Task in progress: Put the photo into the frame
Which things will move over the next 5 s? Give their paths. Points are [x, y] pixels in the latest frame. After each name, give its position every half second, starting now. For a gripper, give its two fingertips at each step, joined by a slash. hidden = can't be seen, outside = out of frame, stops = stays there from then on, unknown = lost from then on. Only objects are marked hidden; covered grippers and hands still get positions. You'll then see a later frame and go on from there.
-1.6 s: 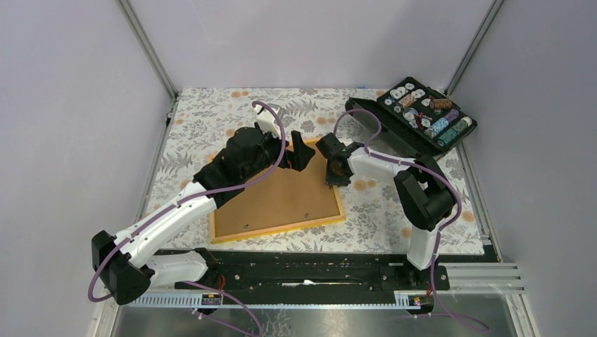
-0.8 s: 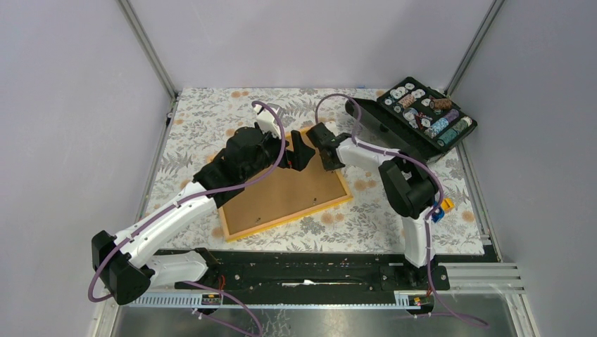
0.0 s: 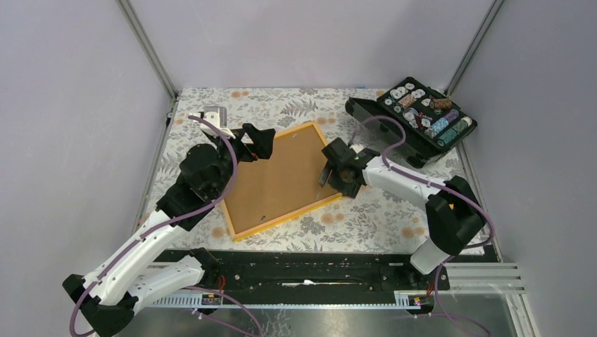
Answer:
robot's right gripper: [323, 185]/[343, 194] [324, 198]/[336, 210] [334, 187]/[336, 189] [338, 166]/[341, 167] [331, 166]/[348, 166] [326, 164]/[344, 164] [326, 165]/[342, 165] [335, 165]/[339, 165] [329, 164]/[346, 165] [331, 166]/[344, 169] [331, 166]/[340, 170]

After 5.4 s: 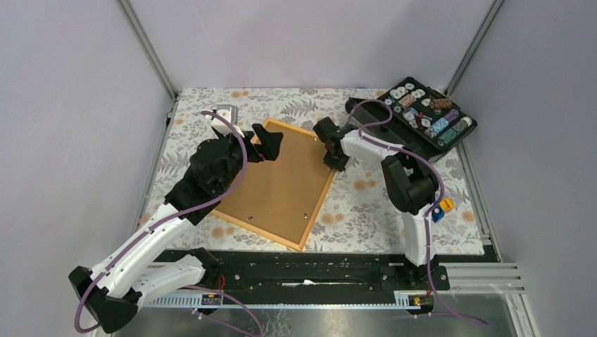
robot's right gripper: [334, 167]/[338, 170] [335, 163]/[339, 164] [325, 153]/[345, 153] [327, 187]/[339, 187] [330, 171]/[334, 170] [320, 169]/[338, 166] [320, 195]/[336, 193] [323, 193]/[331, 192] [323, 192]/[329, 191] [317, 191]/[336, 188] [323, 199]/[336, 196]

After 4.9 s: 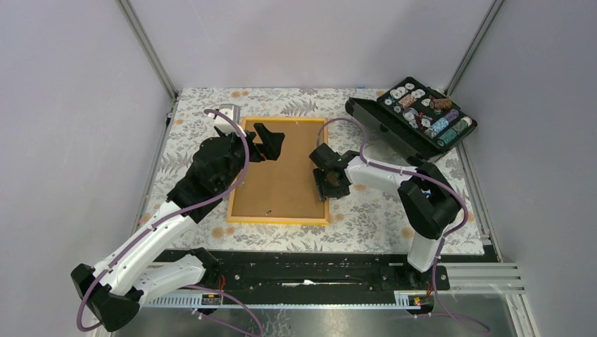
wooden picture frame: [282, 170] [282, 170] [277, 171] [272, 170] [271, 169] [271, 169] [271, 169] [271, 169] [276, 179] [274, 183] [274, 183]
robot's right gripper: [323, 199]/[337, 197] [322, 197]/[332, 193] [325, 186]/[326, 185] [321, 166]/[327, 161] [325, 164]/[349, 162] [320, 182]/[342, 194] [323, 188]/[337, 200] [334, 182]/[334, 182] [339, 165]/[340, 165] [335, 165]/[348, 164] [325, 191]/[344, 190]

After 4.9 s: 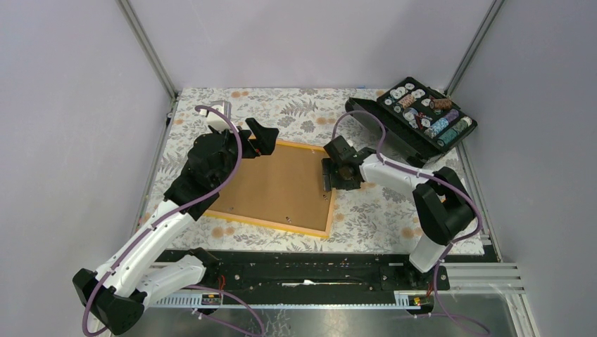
robot's right gripper: [327, 189]/[346, 188] [322, 197]/[337, 196] [326, 193]/[329, 193] [327, 188]/[330, 188] [324, 185]/[336, 184] [327, 188]/[333, 187] [322, 190]/[338, 188] [329, 199]/[332, 198] [328, 175]/[328, 174] [320, 173]/[338, 168] [310, 196]/[325, 204]

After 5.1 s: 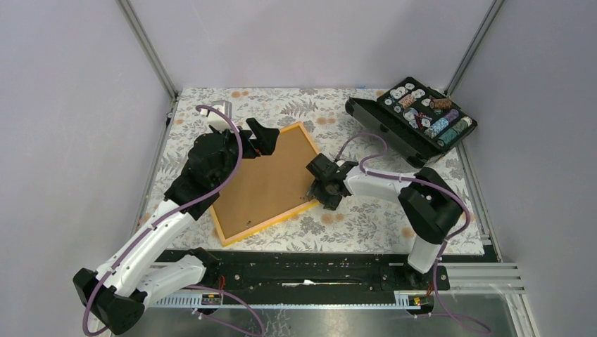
wooden picture frame: [265, 182] [268, 182] [272, 182] [275, 182] [275, 182] [275, 182] [275, 182] [276, 182] stops
robot's right gripper: [311, 198]/[325, 206] [320, 184]/[324, 187] [330, 171]/[344, 172] [325, 175]/[340, 181] [324, 172]/[339, 179] [321, 174]/[331, 180] [323, 176]/[330, 178] [327, 173]/[333, 172] [324, 169]/[339, 166] [314, 189]/[332, 191] [321, 181]/[322, 181]

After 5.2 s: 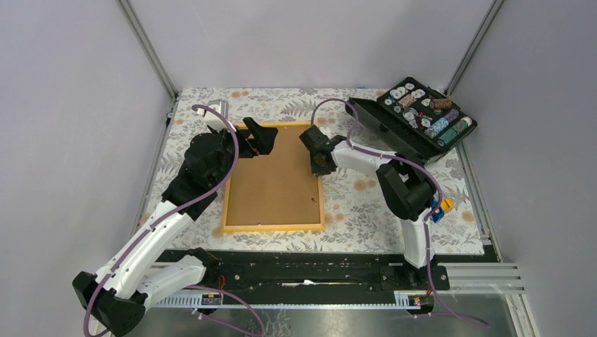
wooden picture frame: [273, 176] [275, 175] [276, 174] [276, 174] [276, 174] [276, 174] [276, 174] [275, 173] [272, 168] [270, 164] [270, 164]
robot's right gripper: [321, 173]/[322, 173] [315, 174]/[333, 172] [310, 192]/[327, 188] [312, 194]/[327, 190] [315, 195]/[330, 192] [322, 193]/[326, 193] [318, 194]/[332, 191] [324, 203]/[331, 202] [327, 184]/[327, 184] [322, 170]/[339, 166] [318, 184]/[335, 193]

